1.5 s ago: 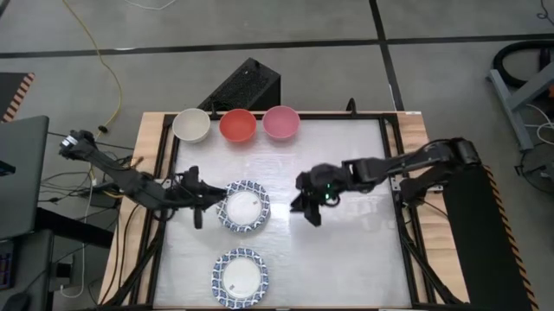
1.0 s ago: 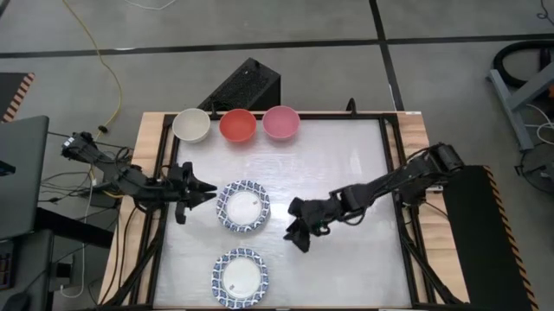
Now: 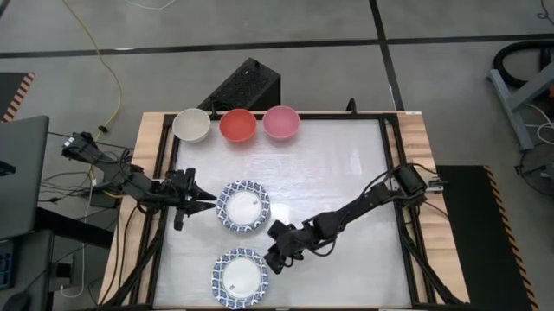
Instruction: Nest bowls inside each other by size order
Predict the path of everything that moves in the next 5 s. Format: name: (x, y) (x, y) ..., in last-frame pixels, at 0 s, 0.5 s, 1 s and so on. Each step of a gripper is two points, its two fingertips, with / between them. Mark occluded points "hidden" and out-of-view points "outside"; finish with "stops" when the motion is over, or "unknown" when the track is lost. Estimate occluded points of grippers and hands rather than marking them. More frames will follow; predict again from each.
blue patterned paper plate: (240, 278) (239, 279) (238, 280) (238, 281) (240, 282) (240, 281) (235, 279) (230, 277) (228, 278) (228, 278) (225, 273)
robot's right gripper: (263, 260)/(268, 253) (259, 257)/(266, 249) (257, 257)/(264, 248) (248, 268)/(255, 259) (256, 268)/(260, 263) (256, 267)/(256, 267) (251, 264)/(251, 264) (243, 259)/(243, 259) (241, 255)/(241, 255) stops

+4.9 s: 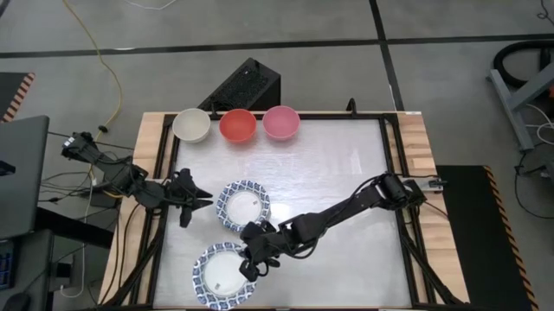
blue patterned paper plate: (224, 276) (228, 264) (232, 252) (236, 240) (240, 215) (244, 190) (251, 170) (256, 161) (241, 183) (230, 200) (231, 197)
robot's left gripper: (213, 197)/(213, 202) (213, 193)/(214, 198) (216, 194)/(216, 199) (213, 181)/(213, 187) (191, 160)/(190, 167) (183, 143)/(182, 149) (180, 120)/(182, 124) (200, 138)/(202, 142) (169, 110)/(170, 115) (183, 122)/(186, 128) (222, 168)/(223, 174)
robot's right gripper: (240, 256)/(240, 256) (236, 251)/(236, 250) (232, 242)/(232, 242) (250, 218)/(250, 218) (252, 191)/(252, 190) (251, 169)/(251, 168) (258, 149)/(258, 149) (262, 137)/(262, 137) (243, 159)/(243, 159) (239, 186)/(239, 185) (239, 178)/(239, 177)

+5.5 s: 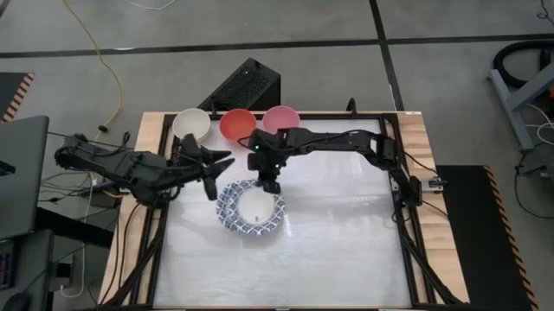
blue patterned paper plate: (255, 208) (249, 201) (246, 199) (239, 202) (232, 200) (233, 202) (237, 207) (242, 211) stops
robot's left gripper: (232, 152)/(235, 158) (244, 150)/(244, 156) (247, 135)/(249, 140) (217, 127)/(218, 132) (200, 134)/(201, 138) (205, 139)/(206, 142) (211, 142)/(212, 145) (215, 137)/(218, 140) (219, 144)/(221, 146) (216, 89)/(217, 90) (241, 43)/(241, 43)
robot's right gripper: (256, 186)/(256, 186) (244, 175)/(244, 175) (251, 177)/(251, 176) (242, 181)/(242, 181) (239, 183)/(239, 183) (241, 189)/(242, 188) (247, 190)/(247, 189) (245, 182)/(247, 174) (249, 146)/(248, 137) (304, 93)/(306, 82) (305, 113)/(306, 103)

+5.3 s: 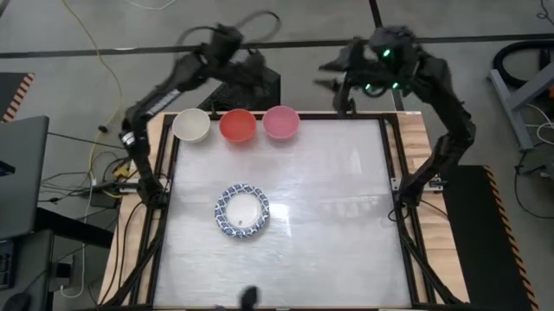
robot's left gripper: (279, 92)/(279, 92) (303, 105)/(303, 105) (228, 60)/(228, 60) (264, 80)/(264, 80) (257, 72)/(257, 72) (257, 116)/(257, 116) (279, 99)/(279, 99) (241, 64)/(241, 64) (228, 66)/(228, 66) (242, 83)/(242, 83) (242, 84)/(242, 84)
robot's right gripper: (314, 79)/(319, 66) (343, 66)/(348, 57) (299, 104)/(299, 94) (308, 70)/(311, 61) (305, 115)/(310, 110) (292, 109)/(299, 105) (296, 111)/(302, 107) (289, 112)/(295, 108) (288, 113)/(293, 107) (290, 119)/(295, 113) (293, 119)/(295, 116)

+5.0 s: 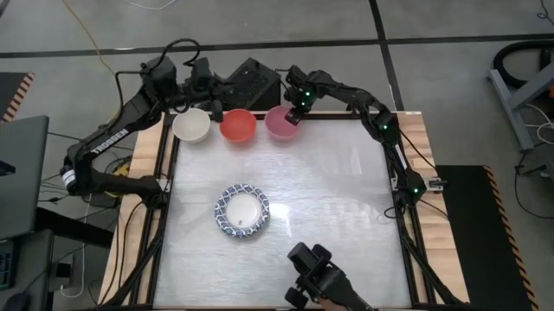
pink bowl: (283, 123) (287, 128) (274, 125) (259, 149) (247, 168) (239, 187) (237, 200) (240, 203) (242, 204) (244, 208) (246, 208)
robot's left gripper: (242, 84)/(242, 84) (236, 84)/(236, 84) (226, 83)/(226, 83) (215, 73)/(215, 73) (209, 70)/(210, 70) (193, 60)/(193, 60) (168, 63)/(168, 63) (162, 74)/(162, 74) (164, 76)/(164, 76) (167, 84)/(167, 84) (169, 90)/(169, 90)
robot's right gripper: (293, 119)/(295, 116) (294, 119)/(294, 119) (279, 115)/(279, 115) (255, 137)/(255, 137) (244, 153)/(244, 153) (237, 173)/(237, 173) (242, 188)/(242, 188) (244, 185)/(244, 185) (249, 188)/(249, 187) (250, 193)/(250, 192) (249, 196)/(251, 192)

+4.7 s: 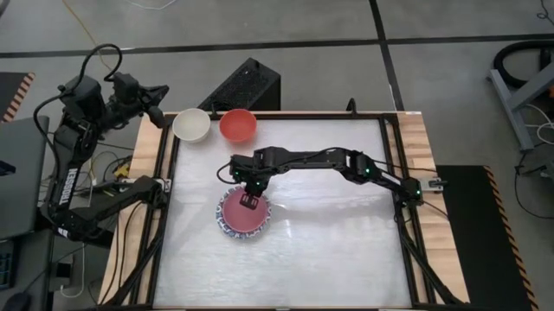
robot's left gripper: (168, 86)/(168, 86) (170, 92)/(170, 92) (172, 99)/(173, 99) (179, 107)/(179, 107) (194, 128)/(194, 128) (195, 133)/(195, 133) (197, 134)/(197, 134) (196, 131)/(196, 131) (199, 130)/(199, 130) (200, 129)/(200, 129) (207, 138)/(208, 138)
robot's right gripper: (250, 195)/(251, 193) (249, 191)/(251, 187) (246, 194)/(249, 188) (241, 190)/(243, 183) (224, 162)/(225, 154) (229, 133)/(230, 126) (232, 119)/(232, 113) (241, 129)/(241, 123) (251, 134)/(251, 128) (258, 115)/(263, 111) (261, 107)/(268, 104)

